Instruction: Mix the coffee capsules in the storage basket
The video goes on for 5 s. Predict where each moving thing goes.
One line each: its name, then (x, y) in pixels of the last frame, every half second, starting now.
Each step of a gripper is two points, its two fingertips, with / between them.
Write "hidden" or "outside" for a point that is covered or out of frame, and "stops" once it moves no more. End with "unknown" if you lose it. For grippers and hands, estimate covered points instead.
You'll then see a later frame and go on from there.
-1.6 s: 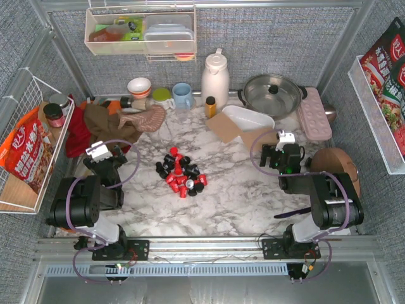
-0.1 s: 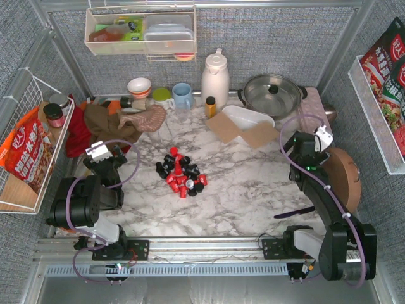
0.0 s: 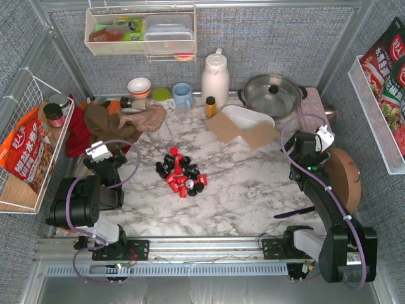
brown cardboard square: (224, 127) (224, 127) (224, 127) (224, 127) (224, 127) (224, 127) (224, 127) (224, 127) (224, 127) (224, 126) (226, 118)
robot's left gripper: (96, 157)/(116, 148) (96, 157)/(116, 148) (92, 150)/(113, 141) (88, 142)/(110, 133) (99, 136)/(118, 126) (114, 137)/(131, 128) (113, 116)/(130, 107) (111, 122)/(128, 111) stops
robot's right gripper: (290, 146)/(309, 160) (280, 145)/(300, 155) (261, 148)/(284, 152) (253, 148)/(276, 148) (224, 135)/(245, 129) (213, 144)/(231, 132) (207, 144)/(220, 128) (210, 140)/(219, 125) (214, 132)/(220, 121) (216, 125)/(217, 123) (219, 114)/(219, 114)

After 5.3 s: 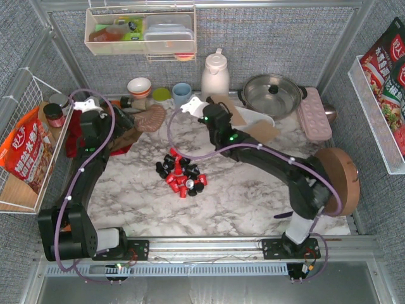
brown cardboard square: (228, 110) (221, 142) (214, 164) (204, 165) (201, 155) (174, 130) (153, 124) (151, 134) (149, 141) stops
robot's left gripper: (117, 126)/(133, 116) (145, 125)/(161, 124) (181, 145)/(191, 163) (194, 156)/(197, 171) (197, 162)/(197, 162) (166, 130)/(166, 130) (151, 132)/(151, 132) (139, 136)/(149, 133) (123, 121)/(139, 117) (107, 117)/(126, 111) (108, 121)/(126, 114)
robot's right gripper: (222, 108)/(222, 108) (221, 146)/(221, 146) (214, 163)/(214, 163) (208, 168)/(208, 168) (209, 167)/(211, 161) (218, 157)/(229, 145) (229, 148)/(244, 140) (233, 148)/(247, 141) (244, 140)/(259, 136) (239, 142)/(254, 131) (245, 145)/(254, 135)

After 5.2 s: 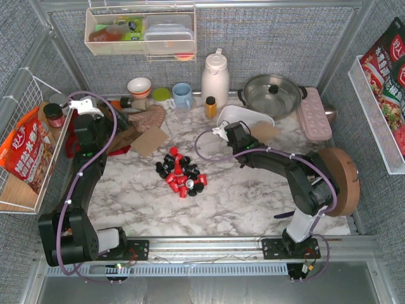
brown cardboard square: (261, 134) (261, 131) hidden (206, 151) (202, 156) (196, 157) (180, 123) (155, 127) (148, 129) stops
robot's left gripper: (108, 121)/(126, 114) (108, 122)/(127, 114) (130, 119)/(147, 121) (173, 137)/(181, 158) (185, 150)/(188, 166) (189, 161)/(189, 161) (169, 132)/(169, 132) (149, 136)/(151, 135) (131, 134)/(147, 130) (113, 119)/(134, 116) (113, 119)/(133, 115)
robot's right gripper: (249, 142)/(253, 138) (254, 134)/(254, 134) (240, 124)/(240, 124) (221, 157)/(221, 157) (213, 166)/(213, 166) (213, 165)/(213, 165) (222, 153)/(235, 137) (237, 145)/(253, 134) (230, 136)/(238, 129) (230, 139)/(234, 133) (231, 139)/(233, 134)

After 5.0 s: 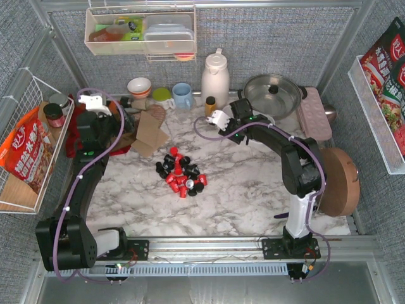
robot's left gripper: (113, 119)/(133, 115) (114, 120)/(134, 116) (115, 120)/(135, 116) (115, 121)/(135, 117) (116, 121)/(136, 117) (116, 121)/(136, 117) (117, 122)/(136, 118) (123, 123)/(143, 120) (138, 134)/(154, 129) (169, 165)/(183, 164) (176, 176)/(189, 175)
robot's right gripper: (231, 139)/(233, 134) (231, 132)/(234, 127) (229, 136)/(231, 130) (230, 134)/(230, 134) (231, 142)/(231, 142) (235, 144)/(235, 143) (232, 142)/(232, 138) (229, 146)/(236, 125) (247, 135)/(270, 126) (243, 149)/(264, 144) (241, 151)/(262, 147)

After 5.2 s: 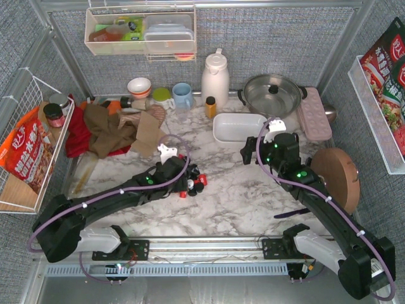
red coffee capsule: (183, 192) hidden hidden hidden hidden (211, 163) (217, 169) (218, 169) (219, 168) hidden (241, 138)
robot's left gripper: (176, 183)/(188, 182) (177, 193)/(187, 193) (180, 192)/(189, 192) (180, 186)/(186, 186) (185, 173)/(192, 176) (213, 161)/(218, 166) (220, 164)/(224, 170) (220, 165)/(225, 170) (216, 160)/(226, 171) (198, 161)/(215, 174) (178, 171)/(199, 175)
robot's right gripper: (241, 151)/(261, 147) (240, 151)/(259, 148) (238, 151)/(257, 148) (236, 153)/(255, 150) (227, 154)/(243, 150) (214, 164)/(227, 158) (215, 164)/(226, 160) (217, 164)/(225, 161) (217, 164)/(224, 162) (226, 146)/(234, 144) (234, 128)/(247, 126)

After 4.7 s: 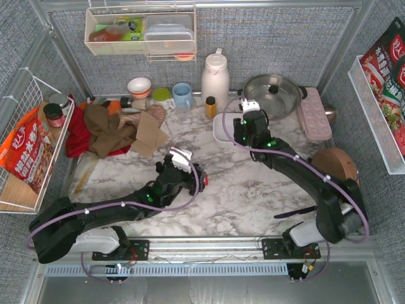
robot's left gripper: (185, 164)/(206, 172) (180, 171)/(200, 174) (181, 178)/(198, 178) (186, 179)/(196, 179) (180, 185)/(192, 185) (182, 186)/(193, 186) (181, 182)/(196, 181) (183, 184)/(197, 183) (187, 182)/(201, 180) (188, 184)/(198, 183) (185, 186)/(195, 186)
robot's right gripper: (235, 134)/(243, 133) (232, 125)/(250, 123) (233, 134)/(250, 132) (230, 138)/(247, 135) (229, 140)/(245, 137) (228, 142)/(244, 138) (226, 143)/(242, 139) (225, 145)/(242, 140) stops

